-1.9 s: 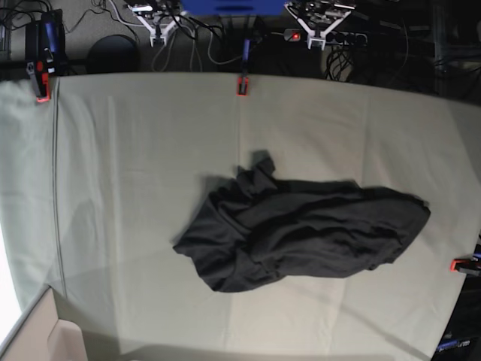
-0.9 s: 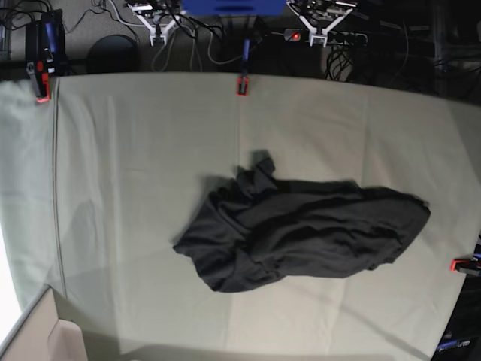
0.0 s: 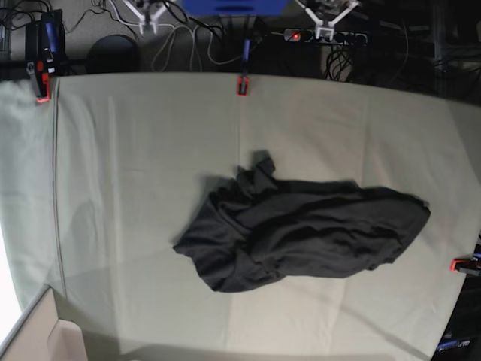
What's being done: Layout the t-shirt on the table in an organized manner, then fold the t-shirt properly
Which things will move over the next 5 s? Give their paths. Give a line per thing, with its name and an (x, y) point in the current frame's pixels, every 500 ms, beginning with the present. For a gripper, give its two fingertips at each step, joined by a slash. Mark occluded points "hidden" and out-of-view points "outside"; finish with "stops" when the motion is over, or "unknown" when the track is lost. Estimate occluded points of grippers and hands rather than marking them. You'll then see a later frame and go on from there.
black t-shirt: (295, 230) (295, 230) (295, 230) (295, 230) (295, 230) (295, 230) (295, 230) (294, 230) (292, 230) (278, 223) (259, 213)
robot's left gripper: (319, 4)/(319, 4) (341, 12)/(341, 12) (379, 77)/(379, 77) (427, 116)/(408, 127) (439, 125)/(420, 137) (458, 110)/(440, 124) (462, 109)/(445, 123) (462, 109)/(445, 123) (463, 121)/(446, 135) (464, 151)/(448, 167) (448, 130)/(435, 147)
robot's right gripper: outside outside (67, 55)/(66, 55) (101, 94)/(82, 95) (214, 145)/(183, 158) (252, 167)/(226, 180) (267, 161)/(242, 174) (281, 161)/(257, 174) (208, 165)/(207, 165) (117, 144)/(116, 144) (28, 143)/(27, 143)

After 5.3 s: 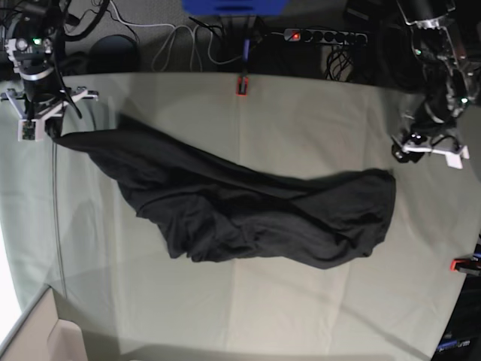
black t-shirt: (251, 205) (249, 203) (244, 202) (240, 195) (245, 167) (249, 157) (250, 154) stops
robot's left gripper: (414, 140)/(399, 155) (390, 171)/(373, 185) (382, 189)/(381, 190) (454, 229)/(453, 230) (451, 128)/(450, 129) (407, 98)/(406, 99) (431, 99)/(417, 110) (460, 133)/(447, 147) (453, 106)/(441, 119) (461, 92)/(451, 107) (464, 104)/(454, 119)
robot's right gripper: (56, 133)/(55, 133) (60, 114)/(59, 114) (59, 106)/(58, 106) (29, 130)/(28, 129) (20, 129)/(19, 129) (19, 130)/(18, 130) (25, 119)/(17, 118) (58, 152)/(34, 152) (206, 173)/(179, 189) (242, 175)/(219, 194) (241, 184)/(220, 199)

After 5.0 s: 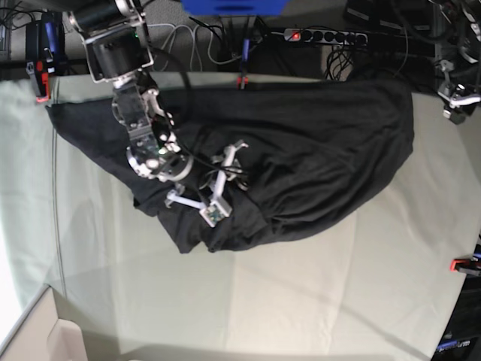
black t-shirt: (250, 150) (244, 165) (239, 182) (243, 190) (245, 190) (246, 190) (254, 184) (267, 174) stops
robot's left gripper: (464, 104)/(454, 119) (474, 96)/(465, 112) (472, 99)/(463, 114) (473, 97)/(464, 113) (473, 101)/(464, 117) (470, 104)/(461, 120) (470, 104)/(461, 120) (470, 105)/(461, 121) (471, 109)/(462, 125) (466, 116)/(456, 132) (466, 116)/(457, 132)
robot's right gripper: (241, 184)/(220, 199) (197, 262)/(196, 262) (197, 355)/(196, 355) (274, 344)/(255, 357) (201, 293)/(175, 310) (171, 243)/(146, 254) (188, 216)/(186, 217) (227, 154)/(225, 156) (241, 137)/(217, 157) (200, 167)/(176, 183) (214, 153)/(191, 169)

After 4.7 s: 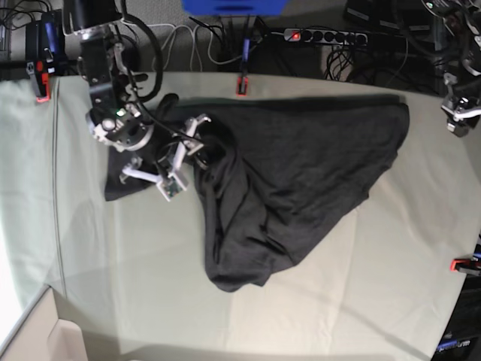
black t-shirt: (268, 174) (268, 174) (266, 175) (257, 183) (265, 198) (265, 198) (265, 198) (263, 195) (256, 189) (244, 181) (232, 173)
robot's left gripper: (466, 116)/(456, 132) (466, 116)/(456, 132) (466, 116)/(457, 132) (467, 120)/(457, 136) (465, 119)/(456, 136) (417, 155)/(407, 171) (382, 174)/(373, 184) (408, 167)/(407, 167) stops
robot's right gripper: (203, 164)/(179, 179) (228, 147)/(208, 164) (219, 161)/(218, 162) (138, 266)/(137, 267) (123, 266)/(107, 273) (120, 201)/(93, 213) (129, 167)/(102, 178) (144, 188)/(118, 196) (159, 194)/(136, 200) (126, 170)/(124, 170) (83, 107)/(81, 107)

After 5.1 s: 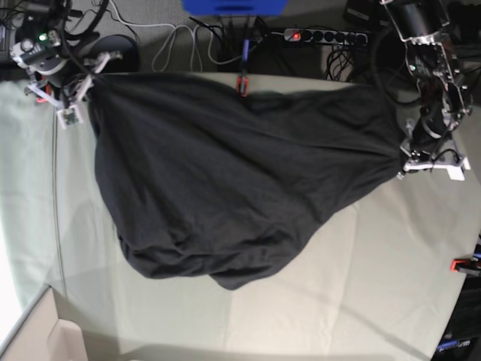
black t-shirt: (230, 171) (229, 169) (216, 169) (207, 164) (208, 164) (208, 163) (208, 163) (208, 163) (208, 163) (210, 165) (221, 173)
robot's left gripper: (408, 168)/(408, 168) (407, 187)/(406, 187) (312, 152)/(311, 152) (200, 132)/(199, 132) (211, 136)/(185, 121) (259, 159)/(232, 161) (266, 158)/(238, 161) (268, 160)/(240, 165) (260, 165)/(246, 168) (275, 189)/(274, 189) (351, 253)/(350, 254)
robot's right gripper: (90, 95)/(89, 95) (98, 78)/(97, 78) (98, 76)/(97, 76) (97, 78)/(95, 79) (93, 80)/(91, 81) (101, 79)/(83, 88) (100, 81)/(82, 89) stops

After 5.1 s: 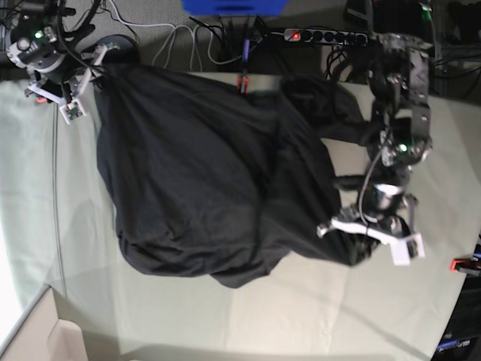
black t-shirt: (222, 174) (229, 193) (229, 197) (228, 196) (228, 196) (228, 196) (227, 193) (237, 186) stops
robot's left gripper: (354, 258)/(354, 258) (373, 329)/(372, 329) (363, 346)/(361, 347) (387, 277)/(348, 296) (359, 168)/(332, 178) (344, 160)/(322, 166) (352, 152)/(350, 153) (383, 142)/(381, 142) (385, 132)/(384, 133) (386, 129)/(384, 130) (387, 127)/(385, 128)
robot's right gripper: (100, 84)/(81, 93) (100, 83)/(82, 91) (106, 82)/(87, 90) (106, 90)/(87, 98) (111, 90)/(92, 97) (110, 91)/(92, 98) (119, 89)/(97, 98) (141, 89)/(119, 97) (106, 89)/(83, 95) (118, 86)/(96, 91) (127, 91)/(105, 96)

